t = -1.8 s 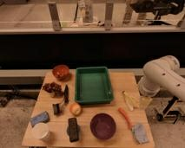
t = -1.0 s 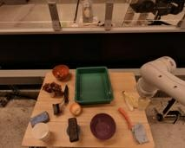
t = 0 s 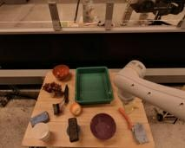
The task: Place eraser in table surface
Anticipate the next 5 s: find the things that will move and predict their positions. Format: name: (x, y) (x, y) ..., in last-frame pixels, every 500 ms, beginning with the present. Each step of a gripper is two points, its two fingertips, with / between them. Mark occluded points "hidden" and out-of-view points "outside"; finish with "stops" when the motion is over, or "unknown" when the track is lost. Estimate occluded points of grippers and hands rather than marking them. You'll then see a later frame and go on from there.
robot's right gripper: (130, 111)/(120, 91) (122, 112)/(110, 93) (117, 113)/(103, 95) (113, 114)/(99, 96) (109, 114)/(94, 98) (104, 115)/(88, 100) (99, 115)/(82, 102) (93, 116)/(75, 105) (90, 116)/(71, 107) (87, 116)/(67, 111) (86, 117)/(64, 114)

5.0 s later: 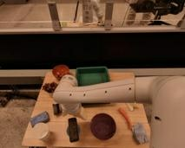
black eraser: (73, 130) (73, 130) (73, 130) (74, 129) (74, 128) (74, 127) (74, 126) (74, 125) (75, 123) (75, 122) (78, 120)
robot's right gripper: (86, 117)/(64, 114) (84, 117)/(62, 119) (82, 119)/(60, 124) (81, 119)/(60, 125) (76, 120)/(66, 123) (72, 121)/(70, 122) (73, 117)/(72, 118) (74, 115)/(73, 115) (74, 114)/(73, 115) (75, 113)/(73, 114) (78, 112)/(77, 112)

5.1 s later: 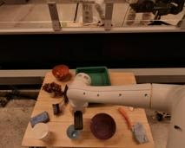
black eraser: (78, 120) (78, 117) (81, 115) (86, 114) (88, 114) (88, 114) (88, 114) (87, 114) (86, 114) (86, 115) (86, 116)
robot's right gripper: (79, 111)/(78, 111) (79, 108)/(78, 108) (82, 106)/(81, 106) (86, 105)/(85, 105) (88, 105)/(87, 105) (88, 105)/(87, 105) (88, 105)/(87, 105) (89, 106)/(88, 106) (86, 106)/(85, 106) (86, 107)/(85, 107) (92, 107)/(80, 108)

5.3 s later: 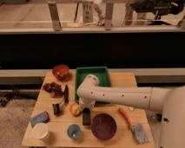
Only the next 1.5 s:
yellow-red apple: (75, 109) (72, 108) (68, 107) (69, 107)

